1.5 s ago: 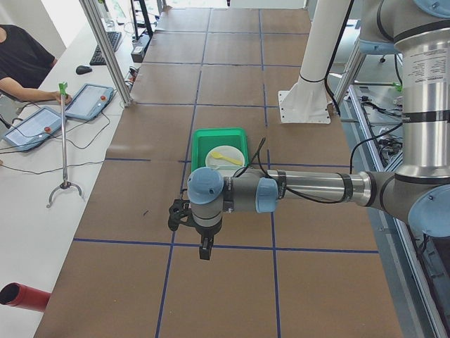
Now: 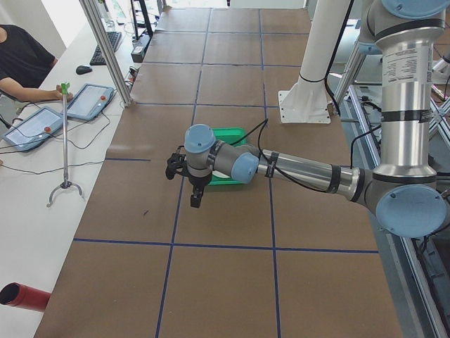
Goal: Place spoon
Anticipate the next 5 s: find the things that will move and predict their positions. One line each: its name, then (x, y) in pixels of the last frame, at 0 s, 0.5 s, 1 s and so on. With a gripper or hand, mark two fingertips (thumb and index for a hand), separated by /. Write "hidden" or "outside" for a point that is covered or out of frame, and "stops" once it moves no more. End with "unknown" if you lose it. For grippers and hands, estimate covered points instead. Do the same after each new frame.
yellow plastic spoon: hidden hidden (226, 158) (226, 158) (226, 158) (226, 158) (226, 158) (226, 158) (223, 154) (218, 150) (214, 141)
human hand on the right: outside outside outside (44, 68)/(49, 70) (36, 60)/(39, 60) (23, 47)/(24, 46) (9, 35)/(8, 31) (3, 29)/(1, 24) (3, 28)/(1, 23) (3, 29)/(1, 25) (25, 41)/(21, 44)
robot's left gripper: (198, 203)/(204, 182) (206, 169)/(209, 151) (212, 161)/(215, 146) (217, 162)/(219, 148) (221, 163)/(222, 152) (222, 163)/(224, 153) (223, 162)/(224, 155) (224, 159)/(224, 157) (223, 156)/(224, 154) (215, 151)/(215, 149) (210, 143)/(210, 140)

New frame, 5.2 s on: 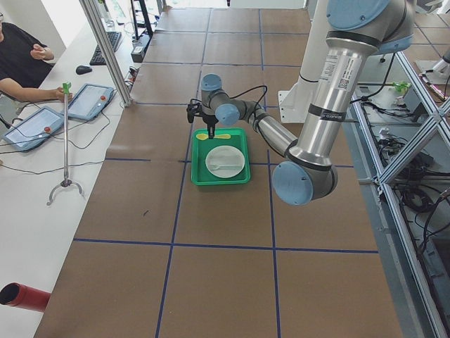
yellow plastic spoon: (213, 137) (218, 137) (224, 137) (228, 138) stops
human hand on the right: (34, 46)/(31, 53) (26, 39)/(22, 42) (17, 33)/(14, 32) (9, 27)/(6, 24) (4, 27)/(2, 23) (7, 29)/(4, 25) (9, 31)/(6, 27) outside outside outside outside
robot's left gripper: (211, 139)/(211, 137) (221, 138)/(220, 136) (226, 140)/(226, 138) (226, 140)/(226, 138) (224, 142)/(224, 133) (217, 132)/(217, 117) (207, 135)/(208, 119) (199, 173)/(202, 155) (208, 235)/(213, 212) (212, 255)/(214, 229) (215, 259)/(217, 233)

